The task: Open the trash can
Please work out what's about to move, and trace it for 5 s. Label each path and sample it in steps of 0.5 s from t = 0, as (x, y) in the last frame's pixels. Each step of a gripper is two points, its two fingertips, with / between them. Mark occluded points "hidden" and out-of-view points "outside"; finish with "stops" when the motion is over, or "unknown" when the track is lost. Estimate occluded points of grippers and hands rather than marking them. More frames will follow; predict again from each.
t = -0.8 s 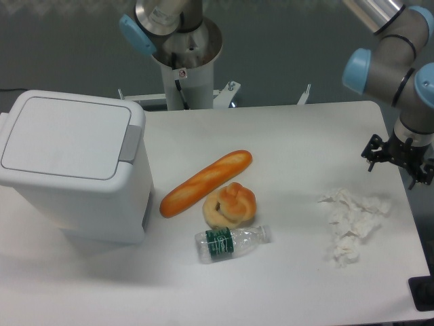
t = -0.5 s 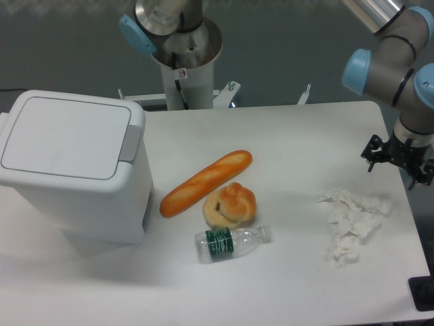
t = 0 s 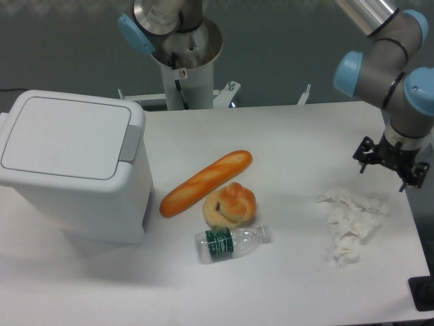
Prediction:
white trash can lid: (66, 138) (66, 138) (66, 138) (66, 138) (66, 138) (66, 138) (66, 138) (66, 138) (58, 130) (26, 109) (13, 106)
gripper: (405, 189)/(369, 171) (390, 180)/(353, 163) (360, 173)/(321, 159) (301, 170)/(261, 157) (229, 164)/(207, 157) (194, 158)/(192, 158) (151, 151)/(149, 151) (134, 149)/(133, 148) (136, 145)/(135, 144) (139, 145)/(138, 145) (156, 147)/(143, 143)

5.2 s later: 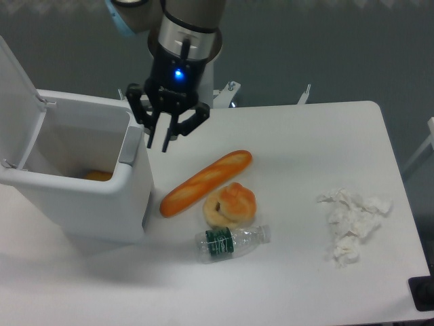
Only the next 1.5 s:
gripper: (168, 149)/(150, 144) (232, 160)/(185, 151) (283, 167)/(238, 159) (321, 181)/(281, 170)

